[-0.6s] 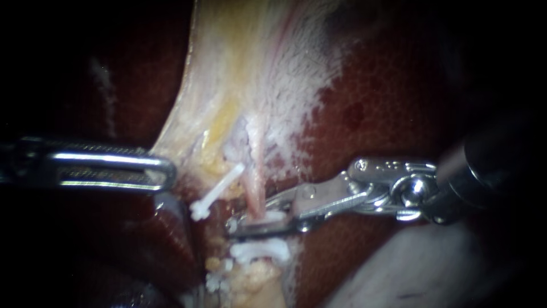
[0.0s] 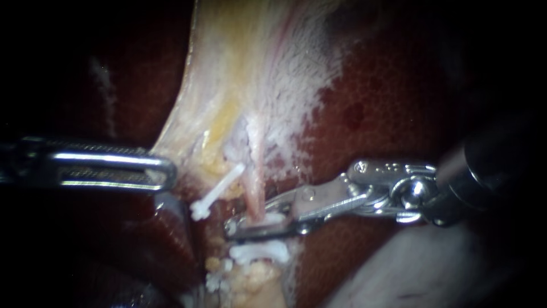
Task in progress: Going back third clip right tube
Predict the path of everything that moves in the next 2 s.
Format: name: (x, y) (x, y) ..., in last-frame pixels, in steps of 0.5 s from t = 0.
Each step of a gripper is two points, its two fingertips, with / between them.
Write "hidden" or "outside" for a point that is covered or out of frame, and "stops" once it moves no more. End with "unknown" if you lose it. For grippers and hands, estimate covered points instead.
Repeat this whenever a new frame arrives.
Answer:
white surgical clip: (258, 222) (258, 218) (257, 215) (259, 209) (261, 204)
left gripper: (174, 171)/(169, 184) (173, 171)/(169, 184) (173, 170)/(168, 183) (173, 159)/(168, 172) (173, 148)/(168, 161)
right gripper: (231, 222)/(227, 236) (257, 201)/(258, 236) (283, 179)/(289, 236) (301, 166)/(306, 228) (319, 154)/(322, 219)

